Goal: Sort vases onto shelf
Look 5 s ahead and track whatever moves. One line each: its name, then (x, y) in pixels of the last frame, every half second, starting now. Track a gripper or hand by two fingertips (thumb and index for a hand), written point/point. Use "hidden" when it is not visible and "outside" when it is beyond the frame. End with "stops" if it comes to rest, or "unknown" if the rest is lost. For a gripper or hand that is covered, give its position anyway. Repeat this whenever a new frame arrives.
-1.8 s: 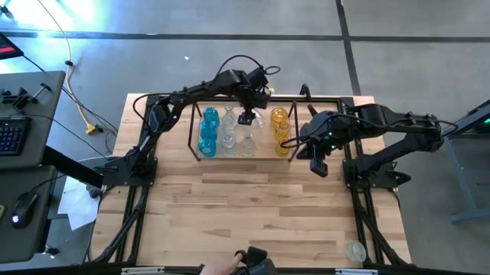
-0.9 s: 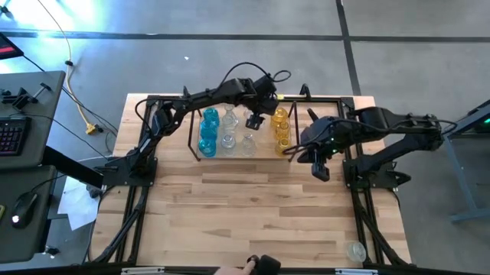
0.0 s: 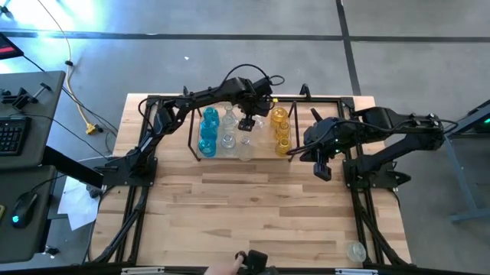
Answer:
clear textured glass vase: (257, 121) (256, 113) (258, 109) (261, 104) stops
hand on the left: (239, 270)/(242, 256) (237, 267)/(240, 252) (238, 263)/(241, 247) (240, 252)/(243, 236) (239, 249)/(243, 234) (236, 249)/(240, 235) (235, 251)/(238, 238) (233, 252)/(236, 240) (232, 251)/(235, 238) (230, 249)/(233, 237) (225, 250)/(229, 237)
robot's left gripper: (256, 110)/(252, 123) (257, 108)/(254, 121) (257, 110)/(255, 123) (260, 97)/(260, 109) (262, 98)/(262, 111) (258, 103)/(257, 114) (258, 103)/(258, 111) (256, 106)/(256, 109) (254, 103)/(254, 104) (259, 97)/(259, 97) (260, 97)/(260, 97)
robot's right gripper: (301, 160)/(301, 160) (300, 158)/(300, 158) (301, 158)/(301, 158) (300, 155)/(300, 155) (298, 152)/(299, 152) (298, 150)/(298, 150) stops

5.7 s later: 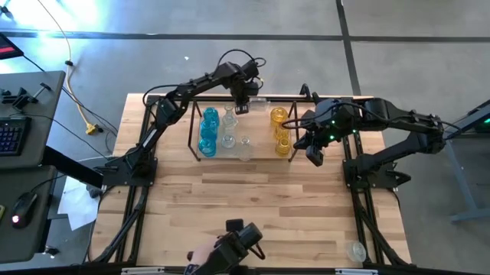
clear textured glass vase: (258, 103) (270, 103) (281, 105) stops
hand on the left: (220, 251)/(223, 238) (231, 255)/(234, 242) (232, 255)/(235, 242) outside outside outside outside outside outside outside outside
hand on the right: outside outside outside outside outside outside outside (332, 255)/(345, 244) (330, 253)/(343, 241) (326, 253)/(338, 241) (321, 251)/(334, 239)
robot's left gripper: (244, 103)/(244, 103) (257, 103)/(257, 103) (259, 103)/(259, 103) (268, 103)/(268, 103) (264, 85)/(264, 85) (250, 41)/(250, 41) (234, 43)/(234, 43) (225, 47)/(225, 47) stops
robot's right gripper: (294, 147)/(294, 147) (294, 147)/(294, 147) (294, 149)/(294, 149) (294, 149)/(294, 149) (298, 137)/(298, 137) (309, 85)/(309, 85) (297, 72)/(300, 70) (294, 78)/(298, 80) (292, 90)/(296, 93) (291, 96)/(295, 99) (288, 97)/(292, 98)

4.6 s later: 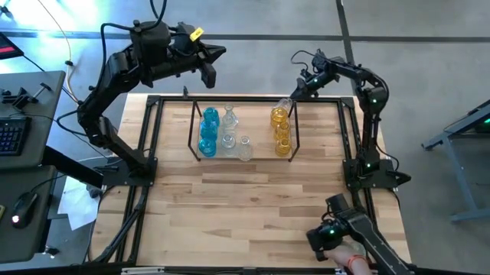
clear textured glass vase: (283, 106) (283, 106) (283, 106) (283, 106) (281, 105) (280, 105) (261, 107) (213, 112) (175, 116) (182, 117) (188, 117)
hand on the right: (325, 253)/(337, 241) (320, 251)/(333, 238) (316, 253)/(329, 241) (315, 259)/(326, 246) (310, 258)/(322, 245) (306, 262)/(318, 249) (302, 265)/(314, 252) (302, 264)/(314, 252) (307, 265)/(319, 252) (326, 269)/(335, 257) outside
robot's left gripper: (225, 48)/(225, 48) (225, 47)/(225, 47) (226, 45)/(226, 45) (226, 46)/(226, 46) (226, 46)/(226, 46) (227, 46)/(227, 46) (227, 47)/(227, 47) (227, 49)/(227, 49) (207, 64)/(207, 64) (174, 68)/(177, 72) (169, 89)/(170, 89)
robot's right gripper: (290, 97)/(294, 99) (287, 95)/(291, 97) (285, 96)/(288, 98) (284, 101)/(287, 102) (282, 102)/(286, 102) (279, 103)/(284, 103) (279, 101)/(283, 102) (264, 111)/(268, 110) (274, 99)/(278, 99) (286, 76)/(289, 73) (300, 70)/(300, 69)

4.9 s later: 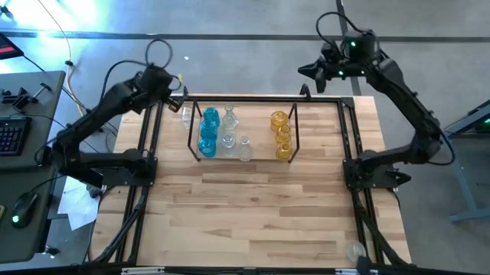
clear textured glass vase: (188, 117) (191, 116) (189, 116) (187, 117) (185, 117) (183, 121) (181, 126) (179, 137) (178, 151) (177, 161) (181, 159)
robot's left gripper: (166, 88)/(166, 88) (177, 86)/(177, 86) (190, 77)/(190, 77) (194, 91)/(194, 91) (187, 98)/(187, 98) (188, 107)/(188, 107) (184, 112)/(184, 112) (183, 117)/(183, 117) (173, 134)/(173, 134) (168, 137)/(168, 137) (178, 142)/(178, 142)
robot's right gripper: (298, 70)/(298, 70) (294, 81)/(294, 81) (293, 84)/(293, 84) (291, 85)/(291, 85) (287, 95)/(287, 95) (285, 99)/(285, 99) (285, 100)/(285, 100) (284, 101)/(284, 101) (289, 105)/(289, 105) (290, 107)/(290, 107) (289, 113)/(289, 113)

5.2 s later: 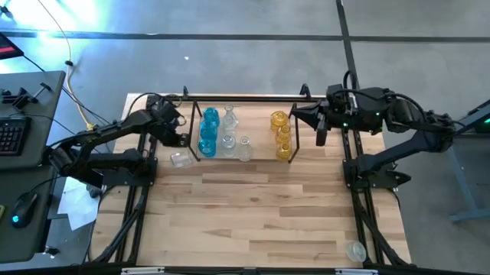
clear textured glass vase: (182, 159) (182, 170) (182, 181) (181, 185) (181, 185) (181, 185) (181, 179) (181, 172) (181, 164) (179, 164) (176, 168)
robot's left gripper: (181, 146)/(181, 146) (182, 160)/(182, 160) (178, 165)/(178, 165) (173, 172)/(173, 172) (157, 174)/(157, 174) (146, 173)/(146, 173) (150, 168)/(150, 168) (164, 161)/(164, 161) (177, 148)/(179, 150) (184, 150)/(186, 151) (182, 157)/(184, 158)
robot's right gripper: (292, 112)/(292, 112) (297, 110)/(297, 110) (300, 108)/(300, 108) (271, 136)/(271, 136) (217, 185)/(217, 185) (199, 204)/(199, 204) (186, 184)/(190, 183) (180, 186)/(187, 182) (184, 202)/(191, 197) (192, 205)/(200, 198) (196, 193)/(204, 188)

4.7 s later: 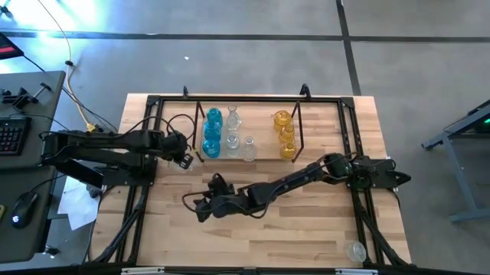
clear textured glass vase: (178, 164) (174, 171) (170, 181) (168, 187) (168, 188) (169, 185) (169, 182) (170, 181) (170, 180) (170, 182) (173, 185)
robot's left gripper: (182, 155)/(184, 156) (177, 157)/(178, 158) (172, 161)/(174, 162) (172, 162)/(173, 163) (172, 163)/(173, 164) (172, 166)/(172, 166) (168, 162)/(168, 162) (172, 164)/(172, 164) (167, 166)/(167, 166) (166, 175)/(166, 175) (171, 178)/(171, 178)
robot's right gripper: (194, 200)/(202, 194) (194, 187)/(200, 186) (181, 188)/(186, 188) (177, 198)/(183, 198) (176, 197)/(182, 196) (174, 194)/(180, 194) (181, 197)/(188, 195) (189, 188)/(197, 186) (186, 186)/(195, 183) (185, 186)/(193, 184) (184, 189)/(192, 187)

